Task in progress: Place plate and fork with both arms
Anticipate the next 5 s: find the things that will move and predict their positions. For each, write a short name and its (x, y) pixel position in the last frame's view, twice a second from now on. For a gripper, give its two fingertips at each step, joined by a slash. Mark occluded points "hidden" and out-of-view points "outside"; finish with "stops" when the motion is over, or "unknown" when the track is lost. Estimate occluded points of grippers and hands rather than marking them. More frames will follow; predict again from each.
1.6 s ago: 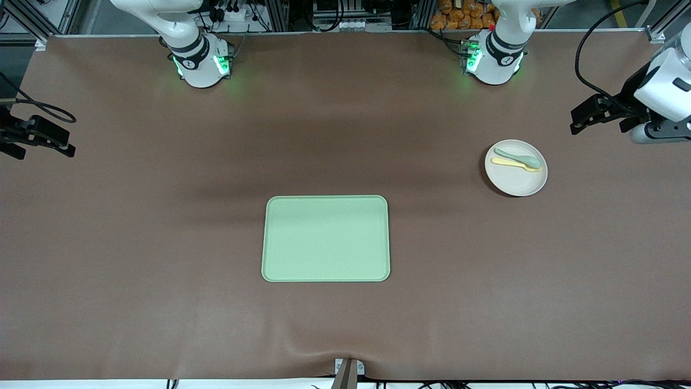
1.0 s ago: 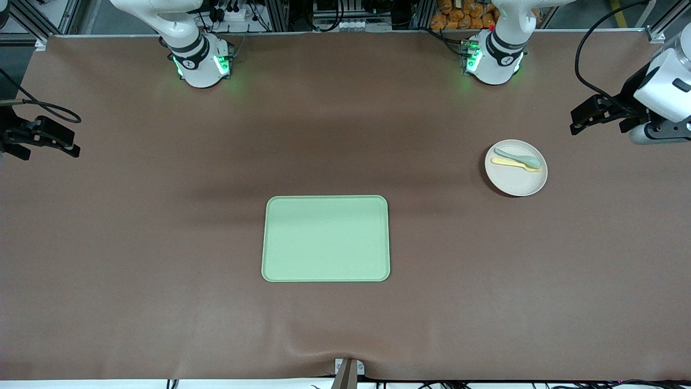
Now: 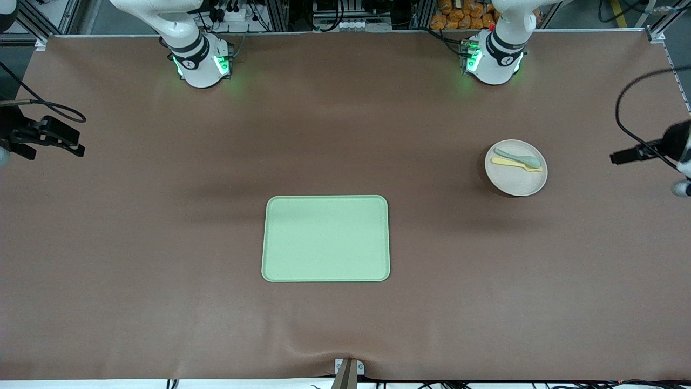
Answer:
robot's left gripper: (614, 160)/(653, 149) (615, 188)/(649, 177) (593, 188)/(625, 178) (561, 200)/(589, 193) (548, 179)/(575, 180) (551, 170)/(575, 175) (552, 165)/(575, 166) (549, 173)/(573, 171) (538, 176)/(562, 175) (534, 166)/(557, 159) (527, 154)/(549, 143)

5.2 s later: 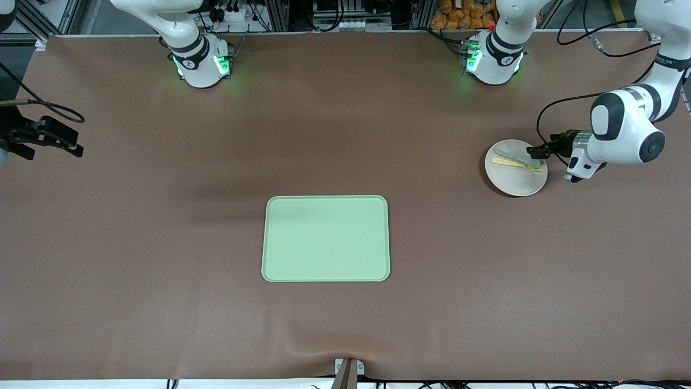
round beige plate: (516, 168) (516, 168) (516, 168) (516, 168) (508, 163) (501, 164) (495, 171) (489, 177) (472, 184) (441, 192) (399, 201)
yellow fork: (515, 164) (515, 164) (515, 164) (515, 164) (506, 164) (499, 166) (493, 173) (487, 180) (471, 187) (439, 194) (397, 204)
pale green spoon: (519, 159) (519, 159) (519, 159) (519, 159) (515, 157) (510, 159) (507, 167) (503, 175) (488, 184) (456, 194) (415, 203)
robot's left gripper: (528, 150)/(550, 138) (523, 150)/(543, 137) (519, 151)/(539, 139) (517, 151)/(534, 141) (522, 148)/(524, 146) (524, 148)/(526, 148) (534, 155)/(536, 155) (528, 172)/(529, 172) (511, 183)/(513, 183) (475, 195)/(477, 196) (427, 206)/(428, 206)

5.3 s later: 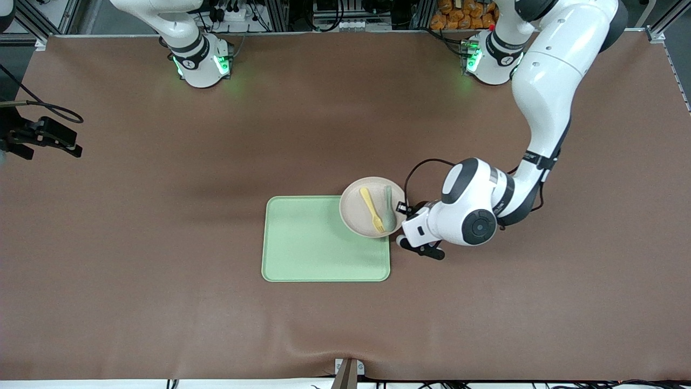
round beige plate: (373, 206) (358, 224) (349, 229) (343, 229) stops
yellow fork: (371, 210) (358, 226) (348, 231) (342, 231) stops
pale green spoon: (389, 209) (374, 225) (365, 230) (360, 229) (357, 231) (354, 228) stops
robot's left gripper: (405, 210)/(406, 211) (389, 227)/(390, 228) (380, 231)/(381, 231) (372, 229)/(374, 229) (371, 231)/(373, 231) (363, 233)/(378, 237) (362, 238)/(391, 243) (415, 247)/(448, 250) (504, 227)/(543, 229) (561, 198)/(604, 197) (593, 157)/(641, 158)
robot's right gripper: (33, 155)/(79, 153) (35, 158)/(80, 156) (37, 162)/(81, 160) (42, 168)/(84, 167) (49, 169)/(89, 167) (73, 176)/(112, 173) (122, 196)/(159, 188) (172, 218)/(207, 208) (177, 218)/(213, 208) (218, 207)/(252, 192) (223, 194)/(259, 177)

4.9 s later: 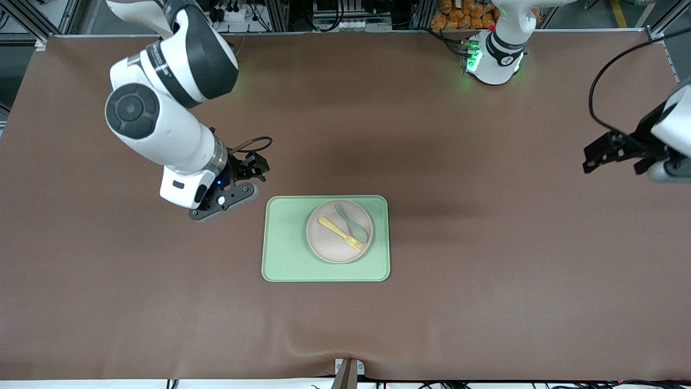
robot's left gripper: (585, 171)/(632, 172) (599, 133)/(647, 136) (587, 122)/(637, 126) (587, 120)/(636, 125) (582, 114)/(631, 120) (568, 117)/(616, 123) (570, 116)/(618, 122) (576, 118)/(624, 121) (581, 119)/(628, 119) stops
robot's right gripper: (227, 195)/(262, 179) (222, 189)/(258, 172) (245, 224)/(280, 204) (265, 234)/(297, 213) (295, 239)/(323, 218) (311, 240)/(336, 219) (321, 240)/(341, 221) (321, 240)/(341, 221) (325, 243)/(340, 228) stops

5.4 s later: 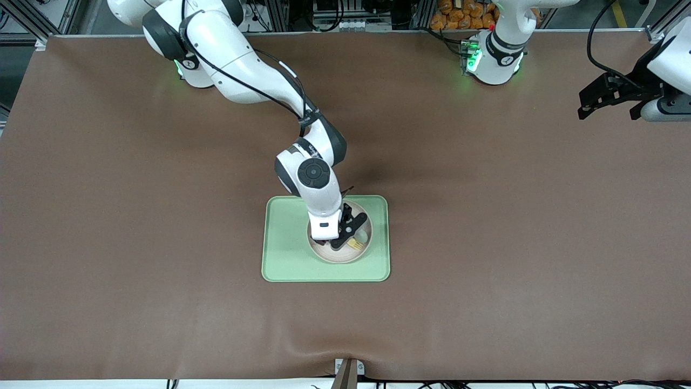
yellow fork: (340, 232) (342, 232) (340, 236) (336, 236) (321, 236) (299, 236) (289, 236) (290, 236) stops
robot's right gripper: (329, 242)/(341, 230) (331, 240)/(340, 231) (335, 238)/(338, 234) (334, 237)/(337, 234) (313, 238)/(317, 236) (284, 237)/(289, 234) (283, 233)/(288, 232) (285, 234)/(290, 233) (282, 233)/(297, 229) (267, 236)/(297, 230) (214, 242)/(248, 240)

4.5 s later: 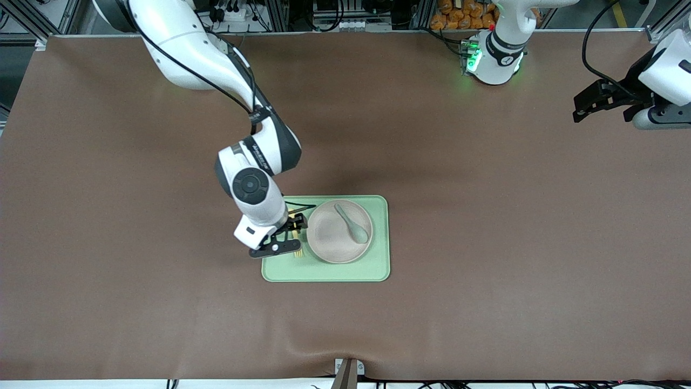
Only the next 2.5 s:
robot's right gripper: (265, 236)/(296, 231) (211, 242)/(246, 241) (147, 226)/(184, 229) (106, 198)/(146, 200) (52, 150)/(97, 147) (52, 144)/(95, 143)

